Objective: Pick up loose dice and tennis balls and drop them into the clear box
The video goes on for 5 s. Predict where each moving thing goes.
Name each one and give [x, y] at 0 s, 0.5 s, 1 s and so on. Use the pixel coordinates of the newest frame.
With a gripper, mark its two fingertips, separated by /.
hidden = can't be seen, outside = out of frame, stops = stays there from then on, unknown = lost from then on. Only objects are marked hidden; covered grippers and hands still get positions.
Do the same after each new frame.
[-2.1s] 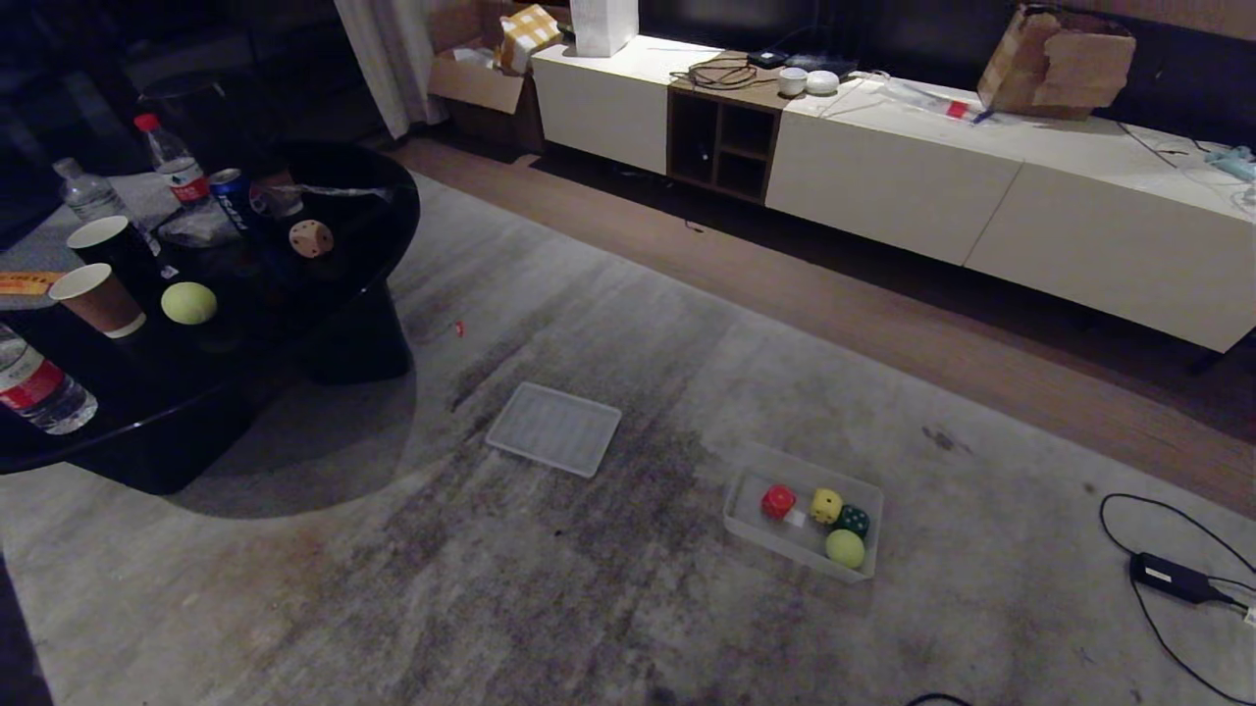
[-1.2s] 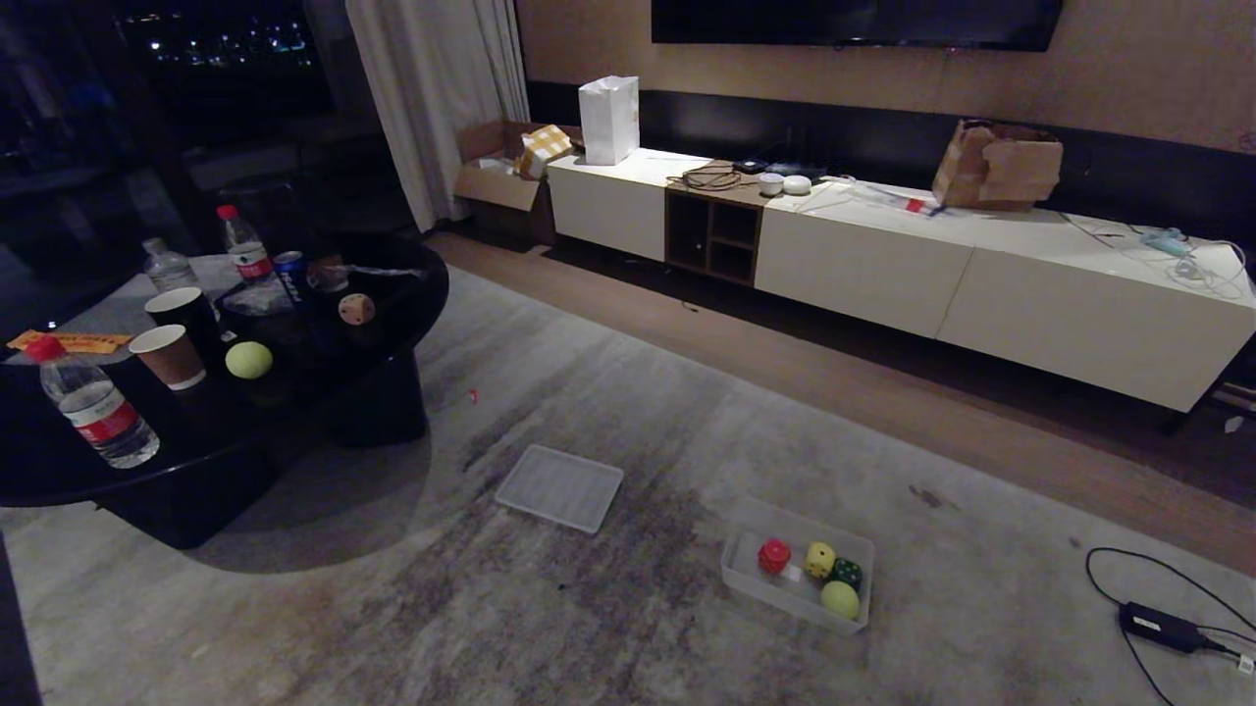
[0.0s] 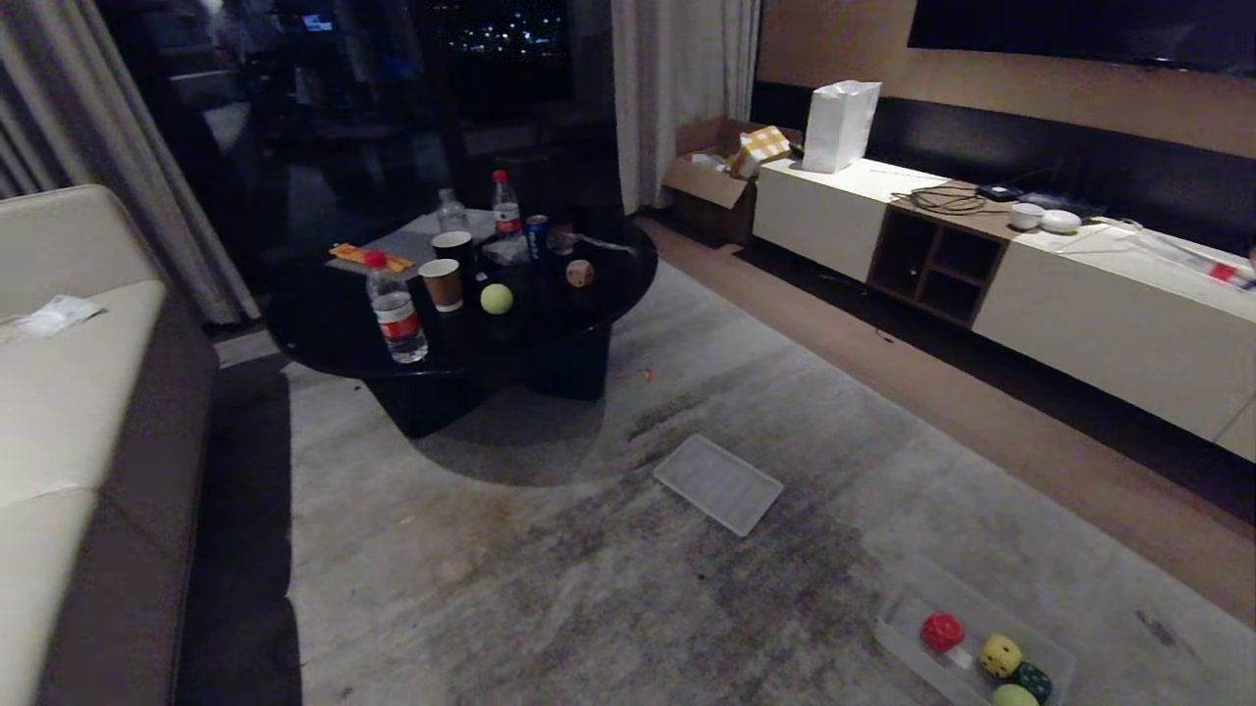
wooden die: [579, 273] [716, 274] [818, 276] [820, 280] [836, 299] [858, 328] [880, 358] [903, 388] [934, 429] [973, 480] [990, 506]

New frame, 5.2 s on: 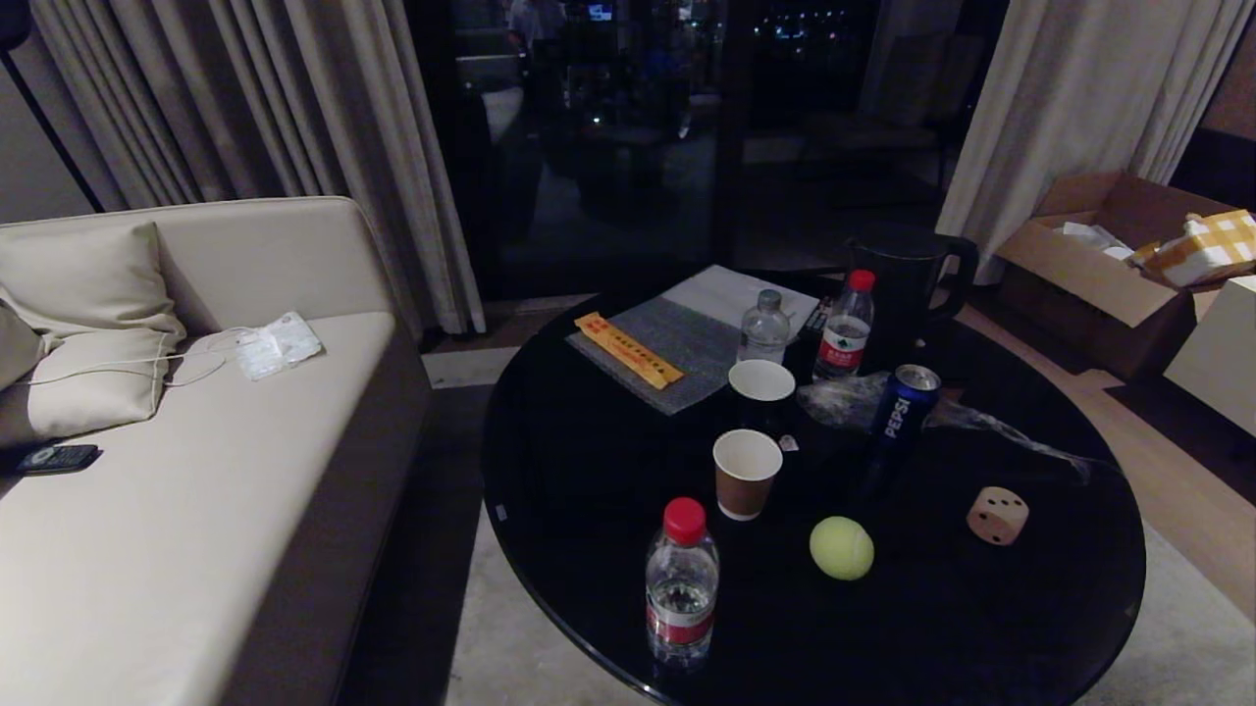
wooden die: [997, 516] [1009, 509] [1038, 498] [1067, 492] [1083, 490] stops
robot's right gripper: outside outside outside outside outside outside outside [1153, 539]/[1198, 542] [1074, 474]/[1165, 492] [1025, 473]/[1128, 492] [1023, 478]/[1134, 502]

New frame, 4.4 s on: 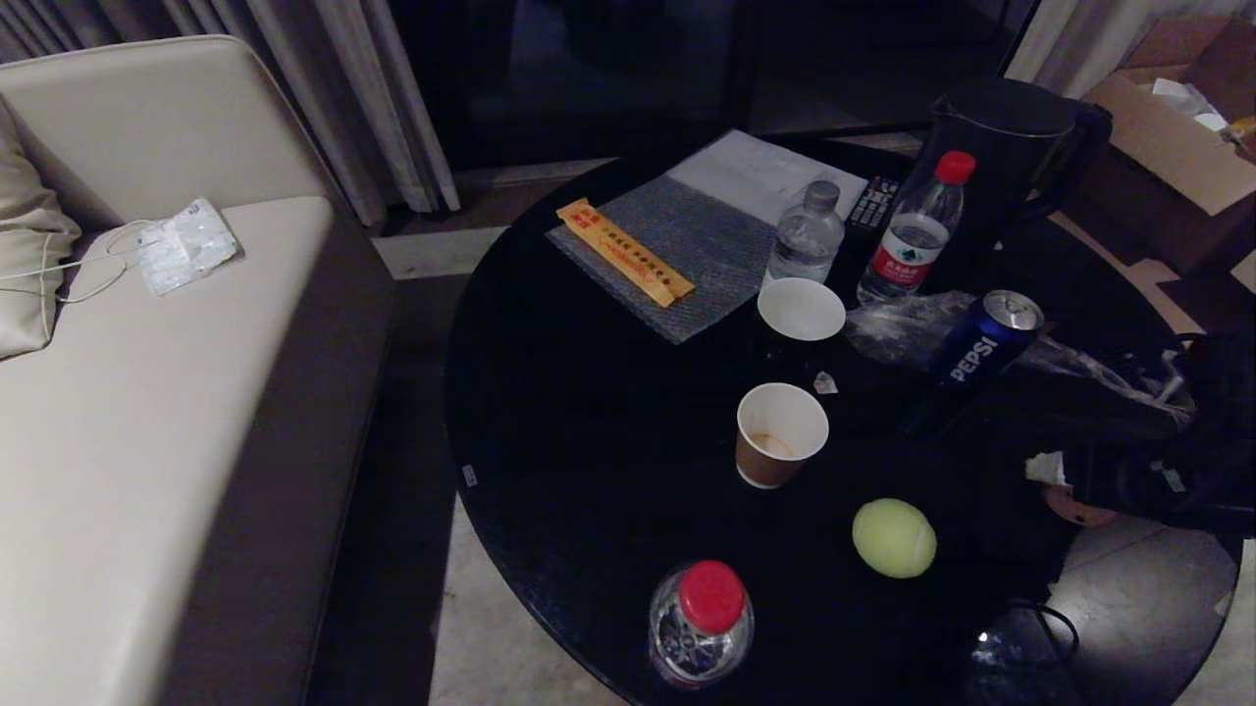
wooden die: [1083, 490] [1084, 488] [1085, 485] hidden [1189, 545] hidden hidden hidden hidden hidden hidden
robot's right gripper: [1029, 475]/[1129, 494] [1023, 472]/[1133, 496] [1045, 489]/[1108, 504] [1037, 492]/[1095, 502] [1086, 515]/[1151, 517] [1240, 677]/outside outside outside stops

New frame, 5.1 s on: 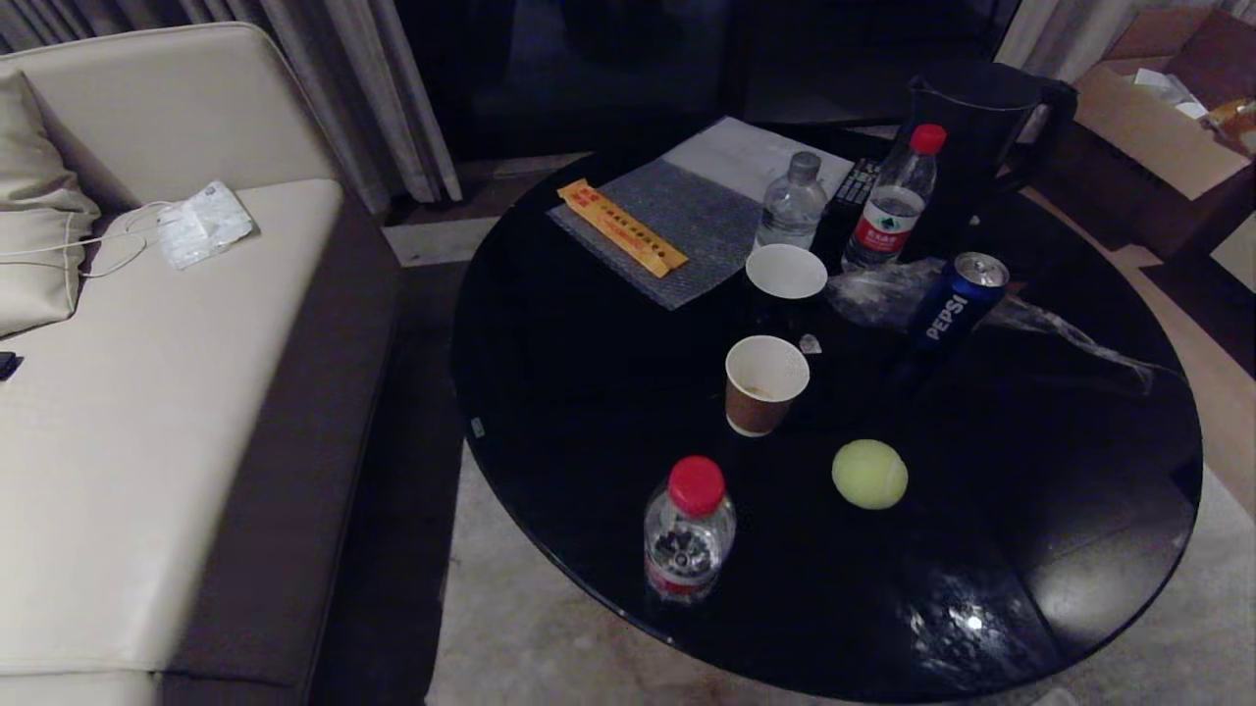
red die: hidden hidden hidden hidden hidden hidden hidden [1042, 618] [971, 580] [864, 525] [757, 469]

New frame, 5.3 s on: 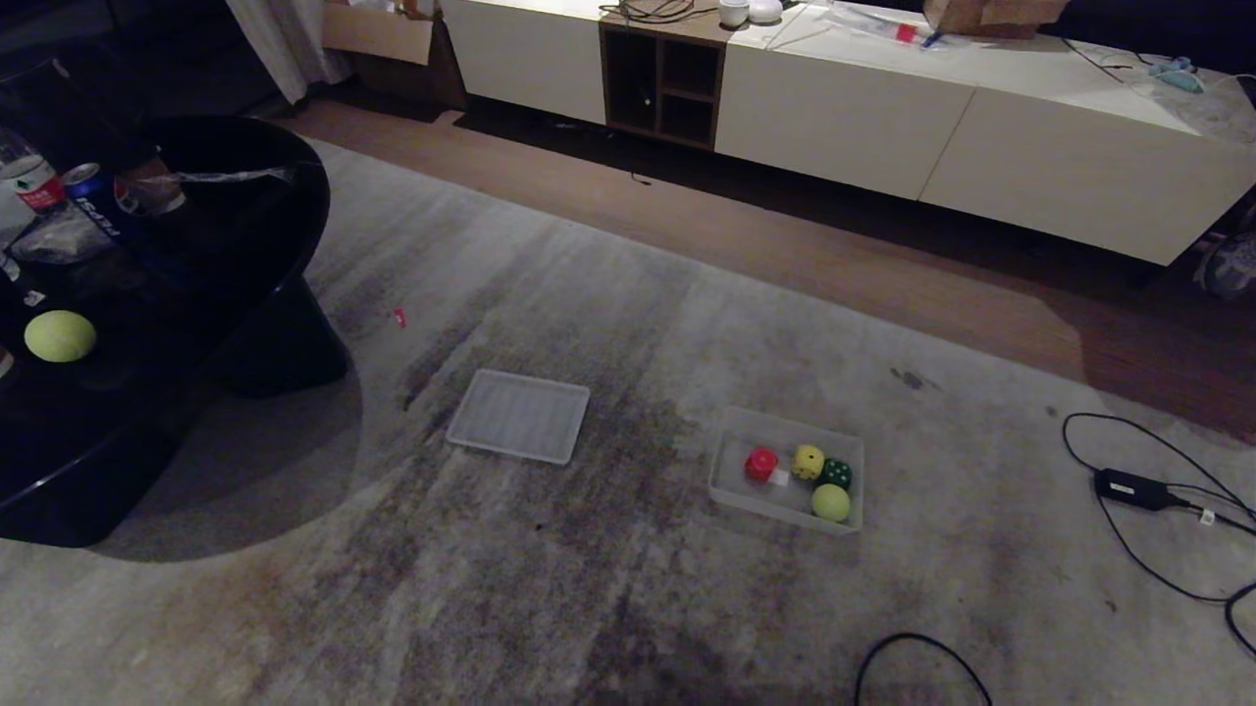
wooden die: hidden hidden hidden hidden hidden hidden hidden hidden hidden [1211, 514] [1072, 417]
red die: [761, 463] [766, 435] [772, 407] [780, 380] [790, 352] [804, 324] [820, 293] [830, 279] stops
robot's right gripper: outside outside outside outside outside outside outside outside outside [1184, 527]/[1241, 541] [975, 355]/[1013, 375]

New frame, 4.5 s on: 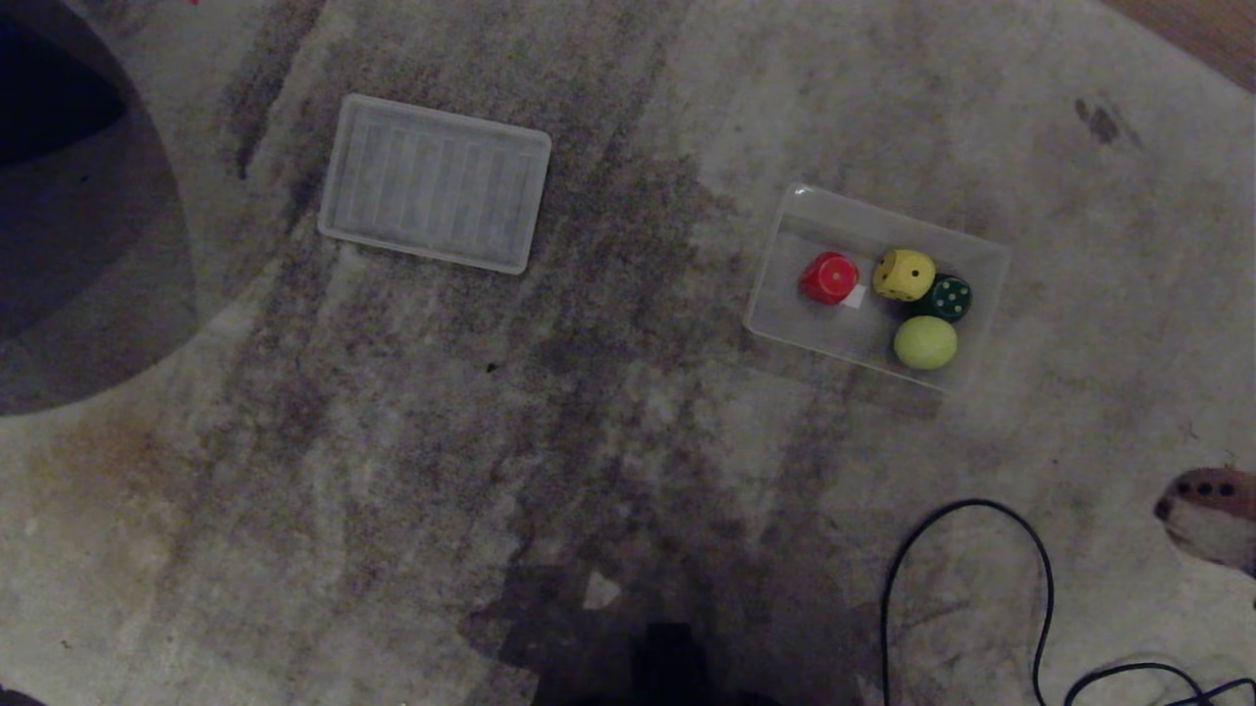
wooden die: [1211, 514] [1062, 410] [913, 306] [877, 307] [842, 308] stops
robot's right gripper: [1164, 512]/[1219, 527] [967, 341]/[1003, 361] [892, 306]/[919, 327] [860, 304]/[900, 333] [901, 332]/[947, 362] [1075, 483]/[1076, 483] outside outside outside outside outside

